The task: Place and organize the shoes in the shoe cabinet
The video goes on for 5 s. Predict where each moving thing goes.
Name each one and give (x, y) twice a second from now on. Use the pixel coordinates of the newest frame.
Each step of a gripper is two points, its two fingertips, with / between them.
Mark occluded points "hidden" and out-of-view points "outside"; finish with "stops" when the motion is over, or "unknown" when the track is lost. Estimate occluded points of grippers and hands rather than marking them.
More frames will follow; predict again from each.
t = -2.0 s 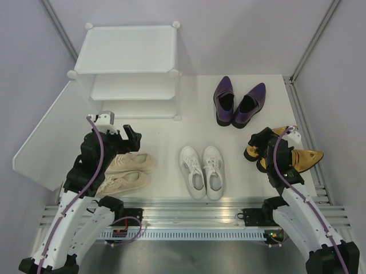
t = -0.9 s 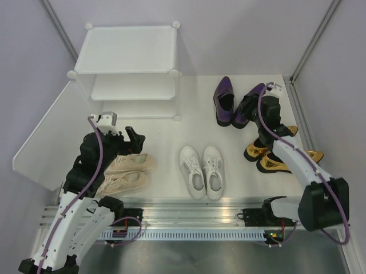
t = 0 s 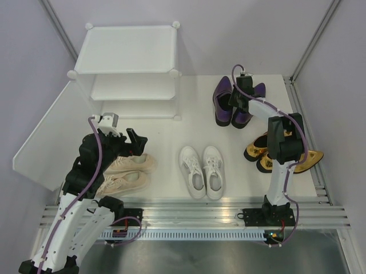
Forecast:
purple loafer: (223, 101) (221, 106) (210, 125) (192, 147) (174, 142) (161, 136) (155, 130) (152, 132) (150, 135) (148, 145) (149, 152)
robot's left gripper: (127, 137)/(146, 138) (128, 137)/(147, 138) (129, 137)/(147, 139) (135, 136)/(152, 139) (144, 148)/(157, 150) (148, 158)/(164, 160) (147, 157)/(166, 159) (146, 157)/(167, 159) (142, 155)/(161, 155) (142, 158)/(160, 158) (140, 163)/(157, 163)
robot's right gripper: (232, 102)/(232, 102) (231, 105)/(231, 105) (222, 126)/(222, 126) (204, 149)/(204, 149) (184, 141)/(184, 141) (171, 138)/(171, 138) (165, 134)/(165, 134) (162, 136)/(162, 136) (159, 140)/(159, 140) (159, 140)/(161, 141) (156, 135)/(162, 138)

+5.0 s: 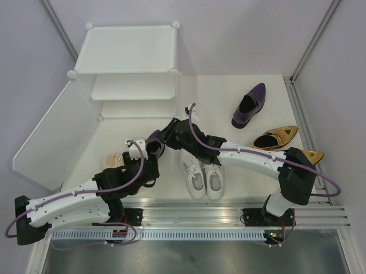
purple loafer: (149, 152) (150, 153) (149, 153) (150, 154) (147, 146) (147, 142) (141, 128) (137, 110) (128, 100) (120, 94) (112, 87)
robot's left gripper: (140, 163)/(157, 163) (142, 164)/(161, 165) (143, 165)/(163, 167) (145, 163)/(158, 164) (138, 159)/(152, 155) (137, 157)/(149, 153) (129, 146)/(142, 142) (127, 127)/(142, 123) (115, 110)/(129, 106) (103, 107)/(116, 103) (100, 102)/(113, 99)
robot's right gripper: (156, 135)/(162, 137) (164, 138)/(175, 143) (184, 140)/(194, 145) (193, 141)/(203, 146) (198, 142)/(207, 147) (199, 143)/(208, 148) (200, 142)/(209, 147) (202, 141)/(212, 146) (204, 142)/(214, 145) (206, 138)/(217, 138) (209, 134)/(220, 133)

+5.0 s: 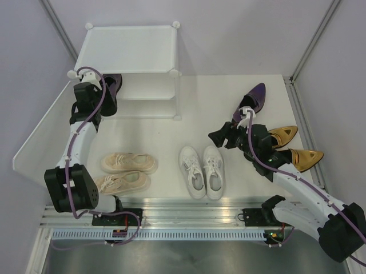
purple loafer: (112, 87) (103, 86) (104, 84) (103, 85) (102, 87) stops
robot's left gripper: (99, 102)/(112, 99) (92, 101)/(104, 97) (92, 99)/(104, 95) (88, 98)/(105, 93) (88, 97)/(103, 92) (87, 98)/(104, 93) (85, 97)/(103, 91) (82, 95)/(101, 89) (80, 98)/(96, 91) (88, 122)/(104, 114) (91, 130)/(109, 123)

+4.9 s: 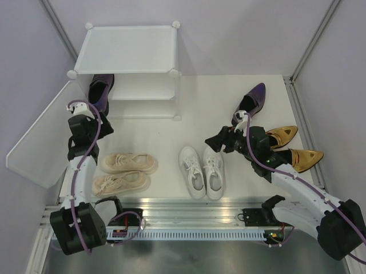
purple loafer: (102, 88) (102, 88) (102, 88) (103, 87) (103, 80) stops
robot's left gripper: (91, 130)/(108, 123) (91, 124)/(109, 120) (93, 115)/(110, 112) (92, 113)/(105, 111) (86, 103)/(100, 101) (88, 104)/(102, 101) (91, 105)/(104, 101) (92, 104)/(105, 100) (90, 100)/(107, 95) (88, 100)/(105, 95) (93, 102)/(102, 99)

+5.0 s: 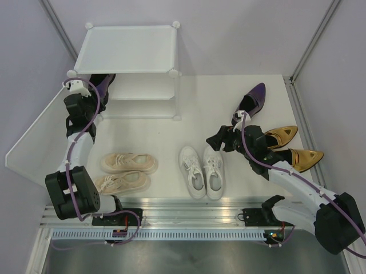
robot's left gripper: (92, 101)/(102, 98) (97, 103)/(105, 100) (98, 99)/(105, 96) (99, 96)/(106, 94) (98, 95)/(105, 93) (97, 94)/(104, 92) (97, 93)/(103, 91) (97, 93)/(102, 91) (94, 93)/(101, 91) (92, 93)/(105, 89) (97, 110)/(110, 103)

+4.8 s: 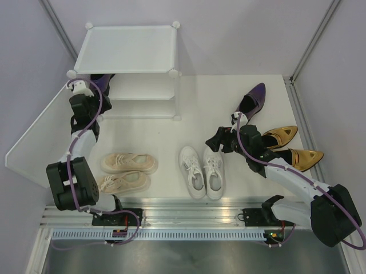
purple loafer: (249, 106) (249, 106) (249, 106) (249, 106) (249, 106) (245, 105) (238, 109) (229, 117) (205, 121) (167, 121) (146, 107)
robot's left gripper: (94, 103)/(108, 98) (106, 113)/(120, 107) (132, 117)/(150, 121) (128, 120)/(147, 122) (128, 120)/(148, 123) (128, 120)/(147, 123) (128, 120)/(147, 123) (127, 119)/(146, 122) (104, 120)/(126, 117) (94, 125)/(115, 117) (93, 126)/(113, 117)
robot's right gripper: (207, 142)/(219, 141) (209, 139)/(222, 139) (232, 112)/(245, 118) (238, 107)/(254, 115) (237, 110)/(253, 117) (245, 111)/(248, 113) (241, 119)/(241, 119) (235, 123)/(235, 123) (219, 143)/(219, 143) (178, 140)/(178, 140) (155, 114)/(155, 114)

